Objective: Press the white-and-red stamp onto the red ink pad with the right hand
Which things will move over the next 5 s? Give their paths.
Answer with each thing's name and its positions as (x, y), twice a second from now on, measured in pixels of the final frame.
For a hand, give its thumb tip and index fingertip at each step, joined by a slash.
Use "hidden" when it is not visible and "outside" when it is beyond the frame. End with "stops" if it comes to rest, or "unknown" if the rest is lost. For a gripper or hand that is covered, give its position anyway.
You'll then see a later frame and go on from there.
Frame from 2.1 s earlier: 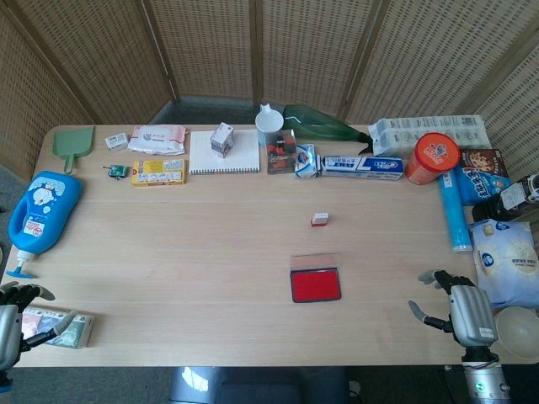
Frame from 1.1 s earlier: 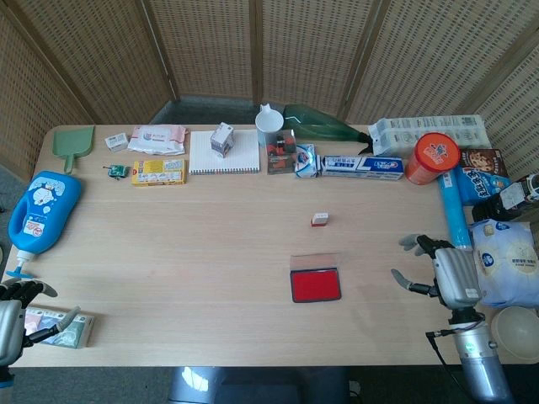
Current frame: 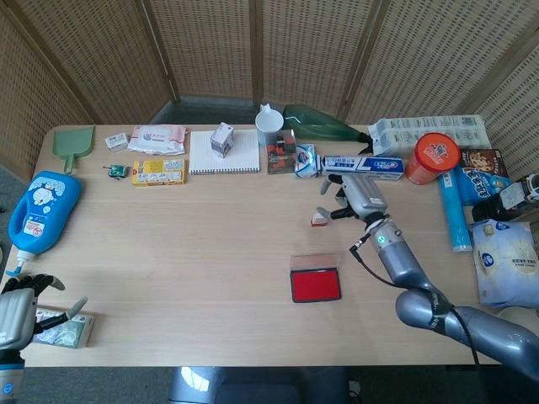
white-and-red stamp: (320, 220) (320, 220) (320, 220) (320, 220) (320, 220) (321, 220) (323, 218) (322, 210) (320, 228) (315, 255) (318, 274)
right robot hand: (318, 208)/(322, 193) (310, 225)/(314, 212) (311, 222)/(315, 210) (314, 220)/(320, 209) (316, 220)/(322, 211) (317, 220)/(324, 212) (320, 221)/(324, 213) (321, 214)/(323, 205) (321, 230)/(323, 222) (317, 258)/(318, 248) (319, 277)/(320, 268)

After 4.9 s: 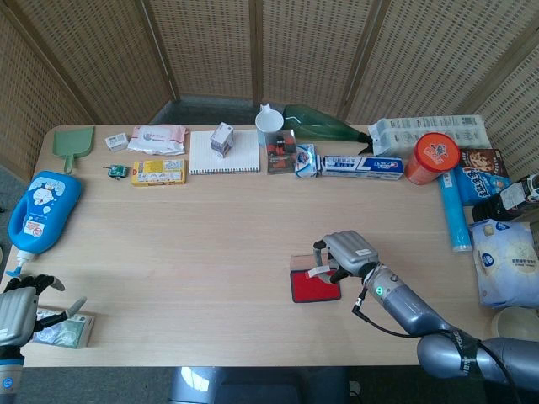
white-and-red stamp: (318, 272) (320, 284) (318, 286) (316, 288) (315, 292) (313, 293) (312, 295) (312, 295) (318, 288) (336, 280) (353, 279)
left robot hand: (85, 298)/(64, 290) (85, 293)/(63, 284) (85, 289)/(62, 279) (83, 290)/(61, 280) (82, 292)/(60, 283) (81, 292)/(59, 283) (82, 292)/(60, 283) (81, 293)/(59, 283) (80, 292)/(57, 282) (78, 290)/(55, 279) (77, 287)/(54, 275)
right robot hand: (319, 274)/(320, 265) (321, 287)/(321, 278) (318, 290)/(319, 280) (316, 292)/(316, 283) (316, 295)/(315, 286) (314, 296)/(313, 288) (313, 298)/(312, 290) (313, 299)/(312, 290) (318, 291)/(317, 283) (336, 284)/(335, 275) (353, 283)/(352, 274)

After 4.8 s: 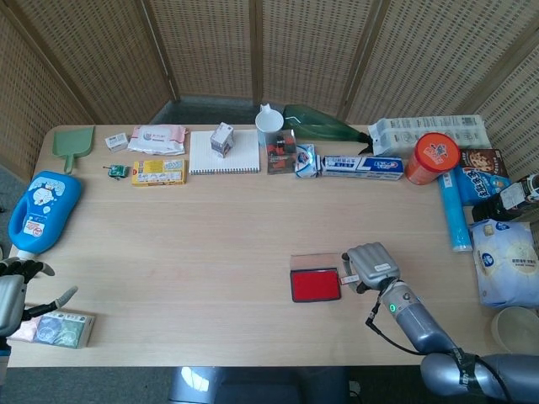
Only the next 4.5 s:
white-and-red stamp: (349, 279) (360, 279) stops
left robot hand: (77, 287)/(54, 275) (78, 288)/(56, 275) (79, 288)/(56, 276) (79, 288)/(56, 276) (80, 288)/(57, 276) (80, 289)/(57, 276) (80, 289)/(57, 272) (77, 290)/(56, 271) (71, 295)/(50, 278) (67, 301)/(45, 284)
right robot hand: (349, 284)/(349, 274) (359, 283)/(359, 274) (363, 284)/(362, 274) (364, 284)/(363, 275) (364, 284)/(365, 275) (364, 284)/(365, 275) (361, 284)/(363, 273) (355, 276)/(357, 263) (359, 260)/(366, 251) (370, 251)/(380, 245)

